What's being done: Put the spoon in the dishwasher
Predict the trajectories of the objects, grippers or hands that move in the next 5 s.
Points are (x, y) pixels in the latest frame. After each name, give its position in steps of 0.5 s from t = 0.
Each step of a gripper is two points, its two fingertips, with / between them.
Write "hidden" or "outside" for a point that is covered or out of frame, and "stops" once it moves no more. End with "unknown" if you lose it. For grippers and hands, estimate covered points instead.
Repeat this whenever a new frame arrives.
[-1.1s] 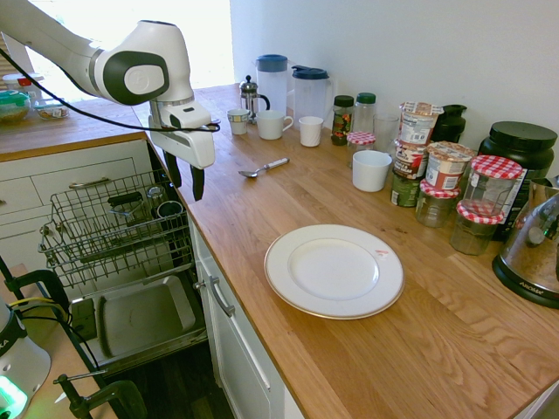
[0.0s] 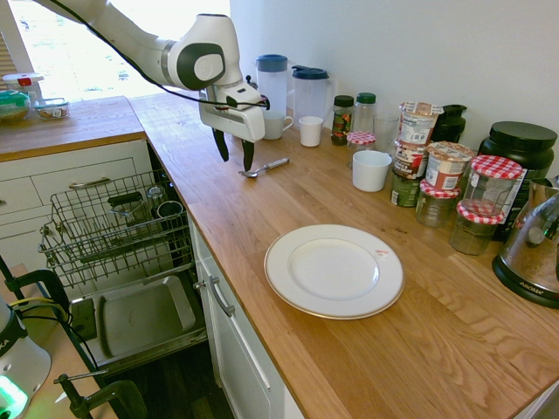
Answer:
metal spoon: (264, 168) (264, 168) (264, 168) (264, 168) (264, 168) (264, 168) (264, 167) (260, 160) (212, 142) (166, 144) (151, 147)
gripper: (248, 169)/(228, 160) (264, 170)/(245, 162) (269, 174)/(252, 166) (272, 174)/(254, 166) (273, 175)/(257, 168) (267, 174)/(258, 170) (262, 172)/(259, 171) (259, 164)/(259, 164) (216, 143)/(216, 143) (166, 146)/(165, 146) (148, 148)/(148, 148)

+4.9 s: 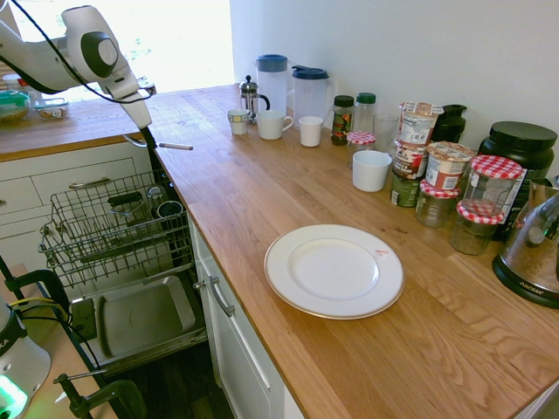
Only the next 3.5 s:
metal spoon: (157, 144) (112, 168) (111, 190) (114, 212) (116, 232) (119, 242) stops
gripper: (153, 146)/(153, 146) (111, 165)/(111, 165) (101, 202)/(101, 202) (111, 222)/(111, 222) (113, 237)/(113, 236) (113, 243)/(113, 243) (114, 243)/(113, 241) (113, 232)/(110, 224)

